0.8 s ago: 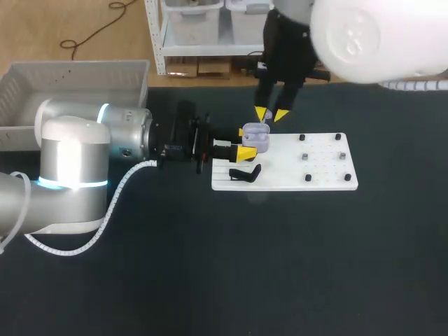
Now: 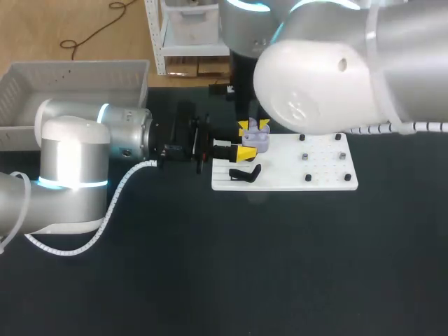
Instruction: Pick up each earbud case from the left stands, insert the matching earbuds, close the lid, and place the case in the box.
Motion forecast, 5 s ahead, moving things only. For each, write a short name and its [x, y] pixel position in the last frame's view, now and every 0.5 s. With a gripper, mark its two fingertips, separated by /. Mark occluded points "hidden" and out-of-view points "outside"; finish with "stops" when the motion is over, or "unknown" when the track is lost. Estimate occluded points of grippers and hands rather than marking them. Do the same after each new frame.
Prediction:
purple earbud: [253, 125] [253, 128] [249, 129] [249, 129] [250, 129] [250, 129] [251, 131] [251, 136] [251, 136] [251, 136] hidden
robot's right gripper: [250, 127]/[259, 126] [250, 131]/[259, 130] [246, 133]/[255, 133] [246, 136]/[255, 135] [248, 136]/[256, 135] [247, 135]/[256, 134] [243, 135]/[260, 133] [237, 110]/[284, 113] [257, 116]/[302, 123] [258, 126]/[304, 131] [254, 116]/[301, 122]

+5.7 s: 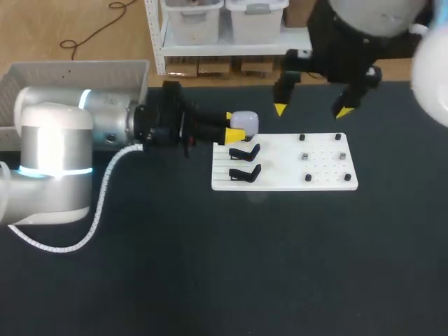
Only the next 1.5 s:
purple earbud case: [244, 125] [171, 102] [119, 88] [89, 83]
robot's left gripper: [245, 124]/[245, 132] [180, 97]/[183, 105] [100, 88]/[106, 94] [85, 85]/[93, 90]

